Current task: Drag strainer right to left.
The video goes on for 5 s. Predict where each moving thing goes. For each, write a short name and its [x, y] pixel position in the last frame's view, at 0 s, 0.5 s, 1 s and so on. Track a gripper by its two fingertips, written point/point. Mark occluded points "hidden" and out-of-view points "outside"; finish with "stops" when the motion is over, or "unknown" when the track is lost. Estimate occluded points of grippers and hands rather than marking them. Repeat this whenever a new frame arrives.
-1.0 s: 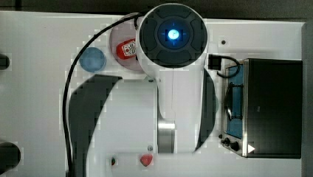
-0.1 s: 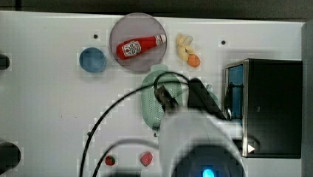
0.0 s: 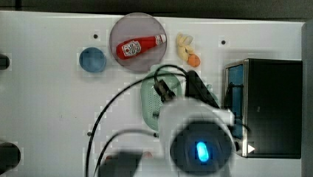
green oval strainer: [161, 100] [161, 100] [161, 100] [159, 100] [152, 99] [148, 101] [142, 103] [125, 108] [112, 109] [98, 107] [87, 105]
gripper: [181, 116]/[164, 90] [168, 124]/[161, 104] [157, 112]/[154, 92] [152, 115]/[151, 95] [142, 114]/[139, 95] [139, 118]/[136, 99] [128, 117]/[127, 97] [110, 123]/[110, 103] [95, 124]/[95, 104] [82, 121]/[83, 102] [71, 116]/[73, 97]

